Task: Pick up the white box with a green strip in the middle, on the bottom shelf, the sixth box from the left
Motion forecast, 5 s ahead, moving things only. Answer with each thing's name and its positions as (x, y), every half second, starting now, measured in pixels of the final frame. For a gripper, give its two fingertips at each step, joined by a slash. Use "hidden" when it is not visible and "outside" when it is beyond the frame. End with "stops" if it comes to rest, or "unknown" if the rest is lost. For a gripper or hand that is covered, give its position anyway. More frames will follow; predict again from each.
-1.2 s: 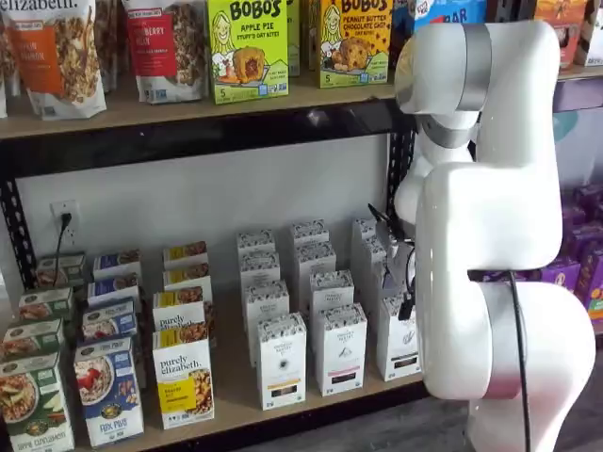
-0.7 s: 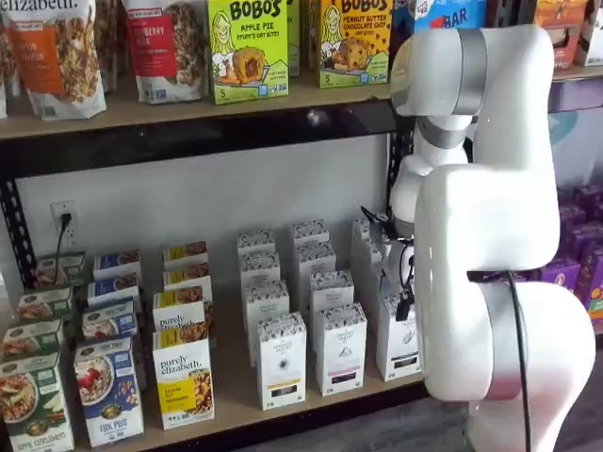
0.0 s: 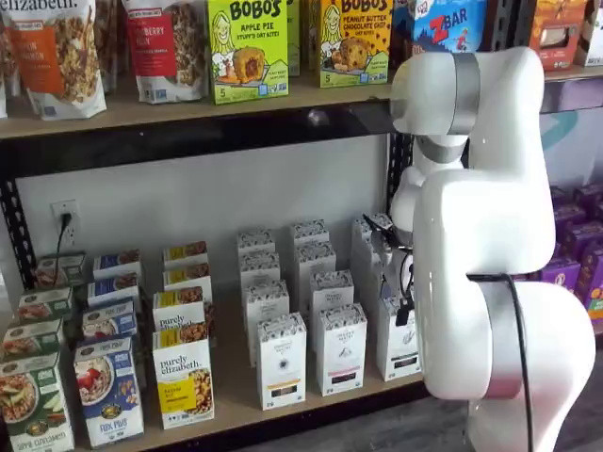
robot gripper: (401, 325)/(388, 300) (399, 327)/(387, 302) (402, 322)/(389, 297) (403, 322)/(390, 298) (403, 330)/(391, 307) (403, 333)/(393, 314) (402, 332)/(395, 317) (403, 333)/(396, 318) (404, 333)/(396, 318) (405, 331)/(397, 316) (406, 324)/(399, 309)

